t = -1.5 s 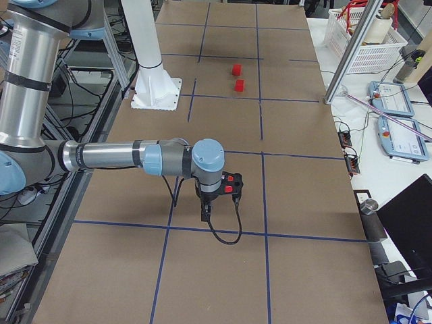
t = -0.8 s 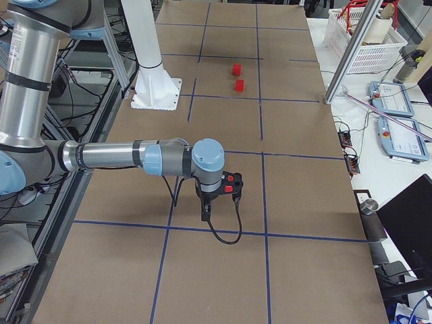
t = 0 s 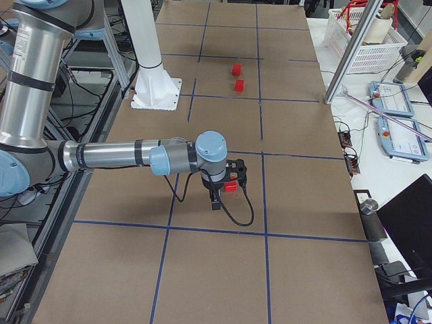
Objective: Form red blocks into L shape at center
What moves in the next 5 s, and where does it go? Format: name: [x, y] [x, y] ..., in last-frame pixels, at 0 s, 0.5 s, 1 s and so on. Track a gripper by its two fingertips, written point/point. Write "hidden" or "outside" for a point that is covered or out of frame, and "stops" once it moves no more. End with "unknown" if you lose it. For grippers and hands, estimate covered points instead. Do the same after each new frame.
red block: [230, 184] [230, 184] [230, 184] [230, 184] [231, 182] [232, 175] [233, 169] [228, 140] [222, 112] [219, 104] [216, 97]
robot's right gripper: [214, 183]/[216, 205] [220, 169]/[221, 189] [225, 163]/[226, 181] [224, 168]/[227, 184] [223, 174]/[228, 190] [226, 177]/[230, 193] [230, 173]/[233, 182] [228, 135]/[230, 144] [221, 99]/[221, 107] [216, 87]/[215, 93] [214, 88]/[213, 94]

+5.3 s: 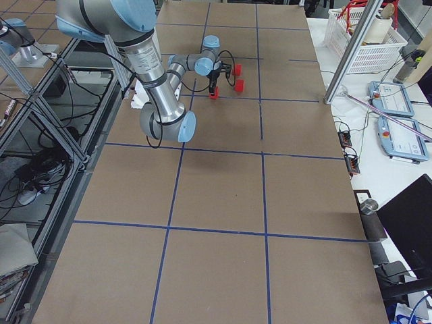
robot's left gripper: outside outside outside outside outside outside outside/[235, 1] [238, 15]/[235, 18] [237, 42]/[234, 46] [229, 67]/[226, 74] [230, 76]/[229, 84]
robot's right gripper: [214, 90]/[213, 96] [214, 90]/[213, 96] [214, 90]/[213, 96] [214, 90]/[212, 97] [214, 86]/[212, 96] [216, 78]/[214, 90] [223, 70]/[221, 84] [234, 80]/[232, 96] [235, 100]/[235, 116] [234, 109]/[233, 125] [233, 110]/[233, 126]

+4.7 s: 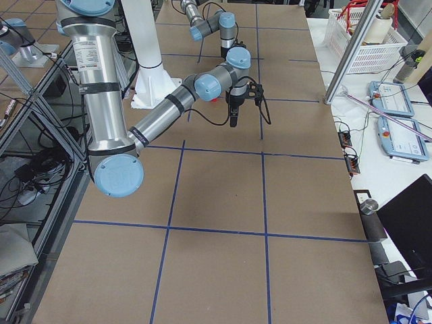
robot's left gripper: [228, 70]/[226, 78] [232, 78]/[230, 86] [235, 79]/[234, 88] [237, 79]/[236, 88] [238, 80]/[238, 88] [241, 82]/[241, 87] [237, 85]/[237, 90] [228, 88]/[229, 94] [223, 90]/[223, 96] stops

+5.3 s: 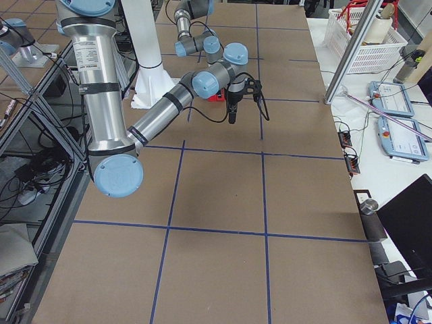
robot's left gripper: [220, 91]/[220, 96] [219, 89]/[218, 95] [218, 84]/[217, 93] [225, 70]/[225, 78] [240, 57]/[238, 65] [239, 56]/[238, 64] [239, 60]/[237, 67] [238, 61]/[236, 69] [237, 64]/[235, 72] [237, 67]/[236, 72] [234, 66]/[233, 71]

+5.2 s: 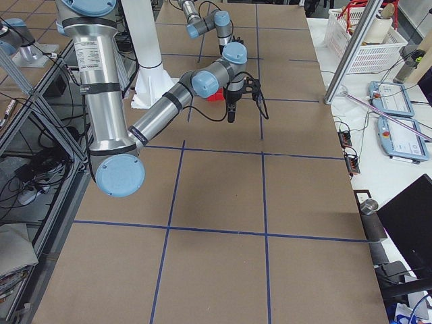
robot's left gripper: [230, 69]/[229, 74] [218, 74]/[221, 79] [218, 76]/[225, 78] [219, 76]/[228, 76] [220, 81]/[228, 81] [216, 83]/[225, 83] [217, 86]/[225, 86] [217, 86]/[225, 86] [217, 87]/[225, 87] [217, 87]/[225, 87] [213, 86]/[226, 87]

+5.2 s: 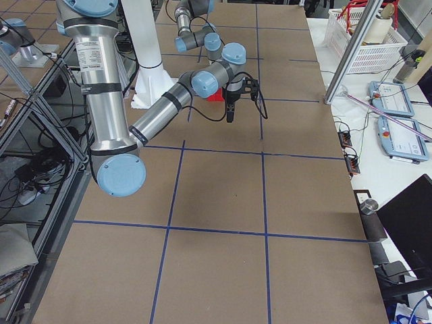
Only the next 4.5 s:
robot's left gripper: [212, 86]/[227, 86] [215, 79]/[230, 79] [219, 63]/[231, 66] [222, 46]/[228, 53] [236, 27]/[236, 36] [250, 8]/[248, 16] outside/[250, 5] outside/[248, 5] outside/[248, 2] outside/[248, 2]
robot's right gripper: [230, 105]/[229, 121] [230, 105]/[229, 121] [229, 105]/[228, 121] [230, 110]/[229, 127] [234, 123]/[233, 140] [236, 131]/[236, 148] [241, 136]/[240, 154] [237, 151]/[235, 170] [227, 169]/[227, 189] [225, 175]/[225, 196]

